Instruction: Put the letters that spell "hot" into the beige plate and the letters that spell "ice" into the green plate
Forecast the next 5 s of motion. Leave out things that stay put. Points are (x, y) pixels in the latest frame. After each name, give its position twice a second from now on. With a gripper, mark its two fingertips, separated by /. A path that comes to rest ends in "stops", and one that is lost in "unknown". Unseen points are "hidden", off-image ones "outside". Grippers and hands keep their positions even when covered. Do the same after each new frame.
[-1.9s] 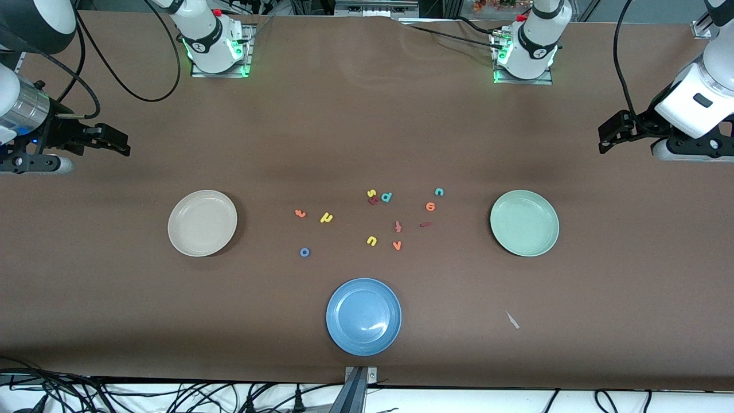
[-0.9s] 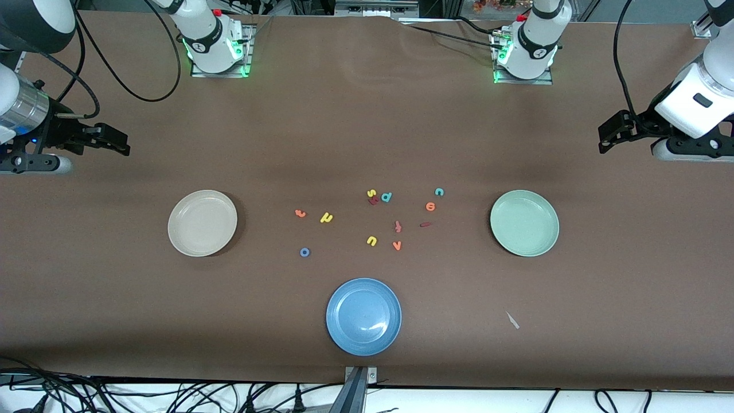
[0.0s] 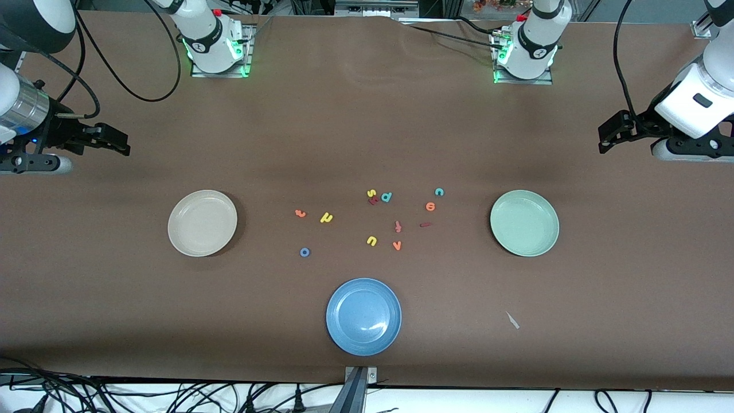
robot's right gripper: (85, 151)/(127, 152) (85, 151)/(127, 152) (85, 151)/(127, 152) (85, 151)/(127, 152) (85, 151)/(127, 152) (85, 151)/(127, 152) (85, 151)/(127, 152) (85, 151)/(127, 152) (86, 151)/(127, 152) (86, 151)/(128, 152) (97, 165)/(138, 165)

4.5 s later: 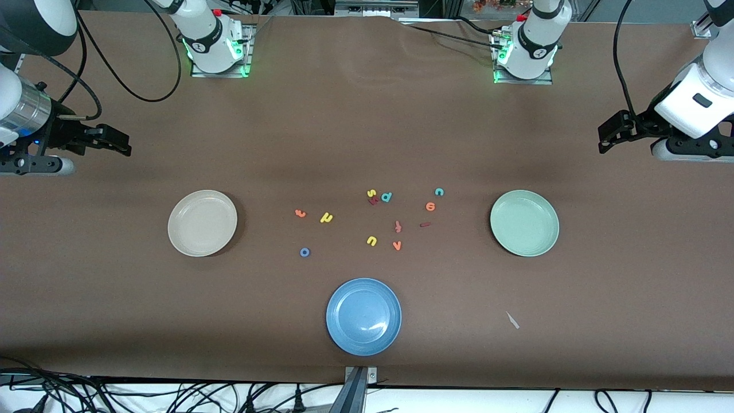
robot's left gripper: (602, 149)/(650, 150) (602, 149)/(650, 150) (592, 149)/(640, 152) (514, 165)/(555, 174) (458, 193)/(492, 204) (416, 202)/(443, 208) (415, 206)/(438, 212) (418, 204)/(439, 209) (420, 202)/(439, 207) (426, 206)/(434, 208) (483, 221)/(491, 224)
robot's right gripper: (86, 152)/(128, 152) (98, 166)/(139, 166) (142, 171)/(182, 166) (205, 189)/(241, 186) (241, 210)/(273, 207) (273, 217)/(303, 204) (290, 228)/(315, 212) (289, 227)/(311, 209) (291, 224)/(309, 210) (292, 218)/(308, 206) (293, 217)/(307, 206)

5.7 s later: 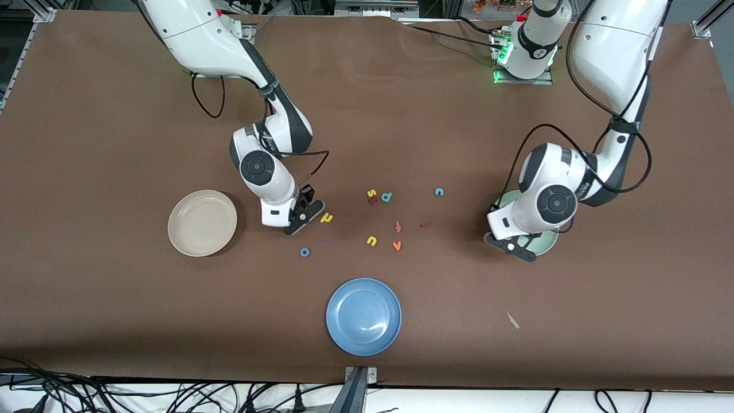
teal letter c: (439, 192) hidden hidden hidden hidden hidden hidden hidden hidden (510, 225) (510, 225)
robot's left gripper: (495, 219)/(518, 229) (445, 198)/(474, 209) (429, 189)/(457, 196) (430, 187)/(450, 192) (431, 189)/(445, 192) (439, 196)/(447, 198) (502, 216)/(509, 219) (506, 214)/(522, 222) (466, 205)/(492, 225) (432, 205)/(449, 230) (427, 214)/(439, 238)
robot's right gripper: (296, 216)/(304, 209) (299, 215)/(304, 211) (275, 213)/(281, 209) (211, 215)/(217, 213) (200, 219)/(206, 217) (191, 212)/(206, 209) (194, 212)/(223, 212) (253, 214)/(280, 228) (296, 220)/(319, 237) (311, 214)/(334, 229) (314, 211)/(334, 224)

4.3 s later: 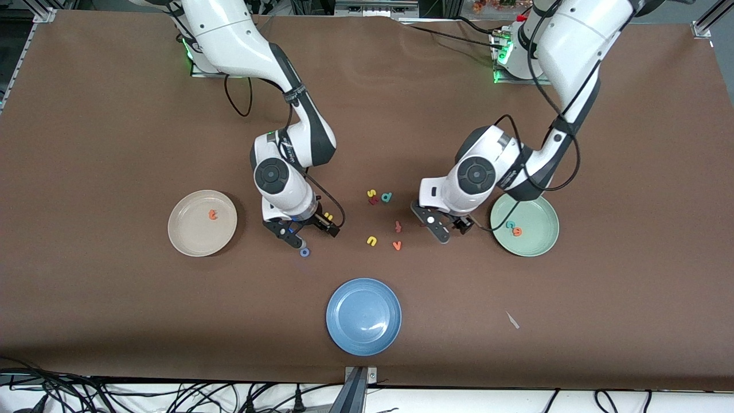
yellow letter h: (326, 217) hidden hidden hidden hidden hidden hidden hidden hidden (217, 215) (221, 215)
dark red letter i: (425, 225) hidden hidden hidden hidden hidden hidden hidden hidden (530, 231) (530, 231)
robot's left gripper: (435, 201)/(455, 225) (430, 213)/(443, 238) (421, 213)/(431, 236) (424, 223)/(426, 228) (430, 226)/(431, 228) (491, 231)/(492, 233) (526, 224)/(530, 232) (524, 208)/(541, 236) (521, 173)/(551, 200) (552, 167)/(594, 188) (623, 159)/(672, 170)
robot's right gripper: (309, 216)/(331, 232) (313, 211)/(334, 225) (318, 212)/(336, 224) (323, 214)/(335, 222) (323, 215)/(332, 221) (323, 215)/(330, 219) (313, 214)/(320, 218) (263, 217)/(272, 218) (218, 214)/(226, 214) (202, 214)/(222, 212) (241, 223)/(273, 219)

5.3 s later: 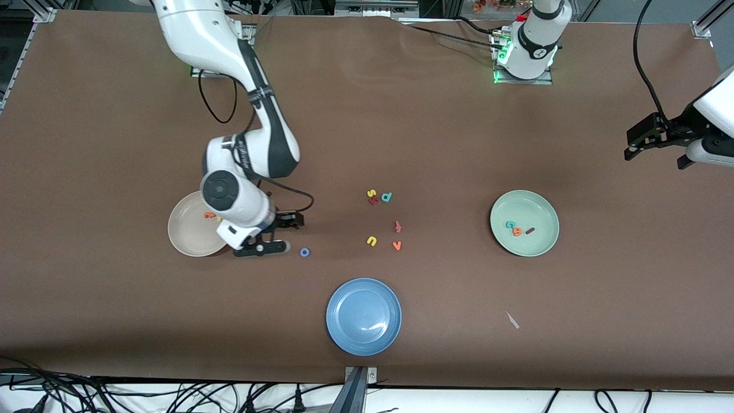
robot's left gripper: (628, 156)/(676, 164) (617, 143)/(664, 151) stops
robot's right gripper: (264, 230)/(296, 226) (286, 246)/(316, 239) (285, 250)/(314, 242) (291, 254)/(319, 246) (293, 256)/(313, 250) (296, 256)/(311, 252) (299, 256)/(308, 253) (301, 253)/(309, 250) (265, 246)/(274, 242) (204, 228)/(212, 224) (190, 223)/(209, 217)

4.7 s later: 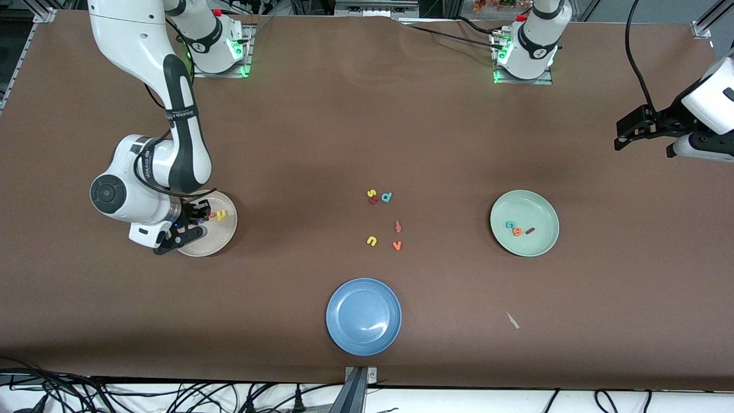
robot's right gripper: (197, 222)/(205, 218) (190, 225)/(218, 219) (210, 224)/(241, 228) (199, 221)/(227, 230) (142, 202)/(176, 203) (106, 159)/(145, 159) (78, 142)/(120, 142) stops

